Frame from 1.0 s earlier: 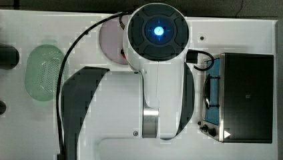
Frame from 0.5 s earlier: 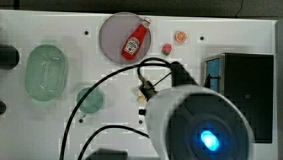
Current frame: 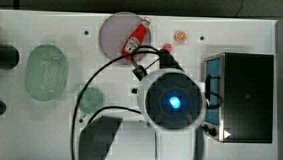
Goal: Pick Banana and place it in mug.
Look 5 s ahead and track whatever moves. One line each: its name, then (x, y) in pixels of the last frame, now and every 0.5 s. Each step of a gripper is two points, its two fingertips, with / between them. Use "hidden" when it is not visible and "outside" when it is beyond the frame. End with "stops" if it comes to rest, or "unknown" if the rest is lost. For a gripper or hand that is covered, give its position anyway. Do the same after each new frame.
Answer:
peeled toy banana: hidden (143, 91) (143, 91) (143, 91) (143, 91) (143, 91) (143, 89) (143, 90) hidden hidden (73, 101)
gripper: (161, 101)/(143, 79) (159, 106)/(144, 91) (159, 104)/(147, 90) (156, 105)/(144, 92) (152, 96)/(144, 88) (151, 95)/(144, 88) (153, 98)/(147, 91) (155, 100)/(145, 90) (128, 104)/(119, 95) (81, 119)/(72, 111) (72, 110)/(66, 102)

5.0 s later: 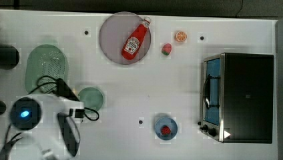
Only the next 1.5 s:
gripper: (74, 111)/(67, 102) (93, 112)/(85, 99) (94, 108)/(83, 91) (105, 104)/(93, 80)

